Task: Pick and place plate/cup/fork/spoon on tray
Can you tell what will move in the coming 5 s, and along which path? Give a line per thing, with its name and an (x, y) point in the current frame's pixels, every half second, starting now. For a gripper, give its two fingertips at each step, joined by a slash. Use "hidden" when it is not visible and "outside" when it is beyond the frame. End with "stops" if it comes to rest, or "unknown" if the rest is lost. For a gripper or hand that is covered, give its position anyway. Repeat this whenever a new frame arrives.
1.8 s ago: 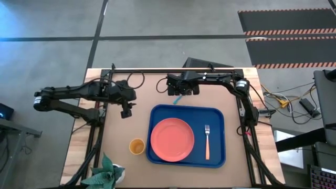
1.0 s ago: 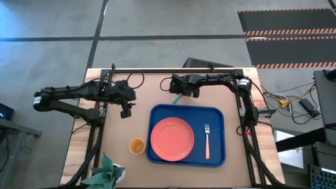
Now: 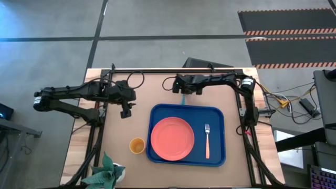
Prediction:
teal-handled spoon: (184, 91) (193, 90) (202, 124) (210, 144) (215, 142) stops
robot's left gripper: (135, 98)/(136, 103) (137, 97)/(137, 103) (137, 97)/(138, 102) (137, 97)/(138, 102) (137, 97)/(138, 102) (137, 97)/(138, 102) (137, 97)/(138, 102) (137, 97)/(138, 102) (134, 112)/(134, 117) (139, 128)/(139, 132) (139, 136)/(139, 141)
robot's right gripper: (185, 90)/(185, 90) (191, 82)/(191, 82) (200, 121)/(200, 121) (211, 147)/(211, 147) (217, 143)/(217, 143) (216, 143)/(216, 143) (215, 144)/(216, 144) (216, 142)/(219, 142) (210, 126)/(214, 125) (211, 125)/(215, 122) (211, 125)/(214, 122)

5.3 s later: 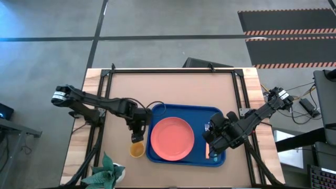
orange cup: (137, 149) (137, 149) (137, 149) (138, 148) (145, 125) (148, 111) (149, 109) (151, 111) (155, 115) (157, 114) (159, 113)
pink plate: (172, 139) (172, 139) (172, 139) (172, 139) (172, 139) (172, 139) (173, 139) (175, 140) (178, 141) stops
robot's left gripper: (140, 134)/(141, 138) (136, 137)/(137, 141) (136, 137)/(137, 142) (136, 141)/(137, 145) (142, 130)/(142, 130) (144, 102)/(144, 102) (144, 103)/(144, 103) (145, 103)/(145, 103) (153, 110)/(153, 110) (155, 107)/(155, 107) (158, 108)/(158, 108)
robot's right gripper: (211, 125)/(214, 122) (211, 125)/(214, 122) (211, 125)/(214, 122) (211, 125)/(214, 122) (211, 125)/(214, 122) (195, 131)/(196, 130) (187, 139)/(187, 139) (195, 146)/(195, 146) (191, 128)/(191, 128) (192, 123)/(192, 123) (191, 125)/(191, 125)

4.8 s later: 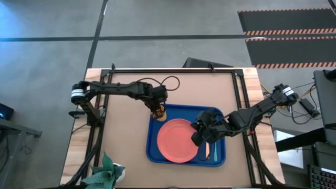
robot's left gripper: (158, 108)/(158, 108) (158, 109)/(158, 109) (159, 109)/(159, 109) (159, 110)/(159, 110) (161, 106)/(162, 109) (163, 91)/(164, 95) (153, 87)/(154, 91) (151, 88)/(152, 92) stops
robot's right gripper: (191, 125)/(191, 125) (191, 124)/(191, 124) (191, 124)/(191, 123) (191, 123)/(191, 123) (191, 123)/(191, 123) (209, 130)/(209, 130) (206, 137)/(207, 136) (205, 133)/(210, 132) (207, 132)/(211, 131) (205, 132)/(209, 132) (204, 129)/(208, 128)

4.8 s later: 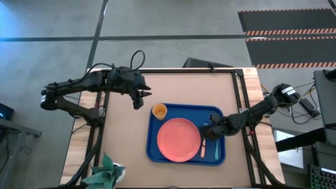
pink-handled fork: (204, 140) (203, 139) (202, 138) (202, 138) (203, 138) (208, 136) (210, 133) (212, 138) (212, 141) stops
robot's right gripper: (205, 131)/(209, 130) (200, 128)/(204, 128) (201, 128)/(204, 128) (201, 126)/(205, 125) (199, 125)/(203, 125) (201, 124)/(201, 124) (203, 121)/(204, 121) (207, 127)/(207, 127) (209, 125)/(209, 125) (210, 137)/(210, 137) (213, 146)/(214, 146)

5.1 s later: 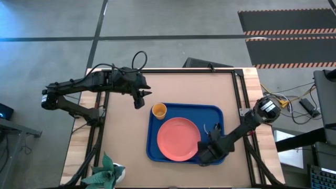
robot's left gripper: (150, 88)/(151, 91) (150, 88)/(151, 91) (150, 88)/(151, 91) (150, 88)/(151, 91) (150, 88)/(151, 91) (151, 88)/(151, 91) (151, 88)/(151, 91) (150, 88)/(151, 91) (149, 87)/(150, 90) (139, 82)/(140, 85) (135, 80)/(135, 81)
robot's right gripper: (214, 147)/(214, 147) (216, 145)/(216, 145) (214, 144)/(214, 144) (206, 133)/(206, 133) (203, 130)/(203, 130) (202, 130)/(202, 130) (201, 131)/(202, 131) (208, 129)/(208, 129) (210, 124)/(210, 124) (212, 117)/(212, 117) (193, 114)/(193, 114)

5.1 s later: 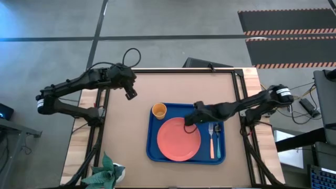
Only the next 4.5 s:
robot's right gripper: (189, 117)/(189, 117) (184, 131)/(185, 131) (191, 129)/(191, 129) (194, 128)/(195, 128) (193, 130)/(193, 130) (199, 133)/(199, 133) (189, 128)/(189, 127) (183, 115)/(184, 115) (202, 112)/(203, 112) (193, 109)/(194, 109)

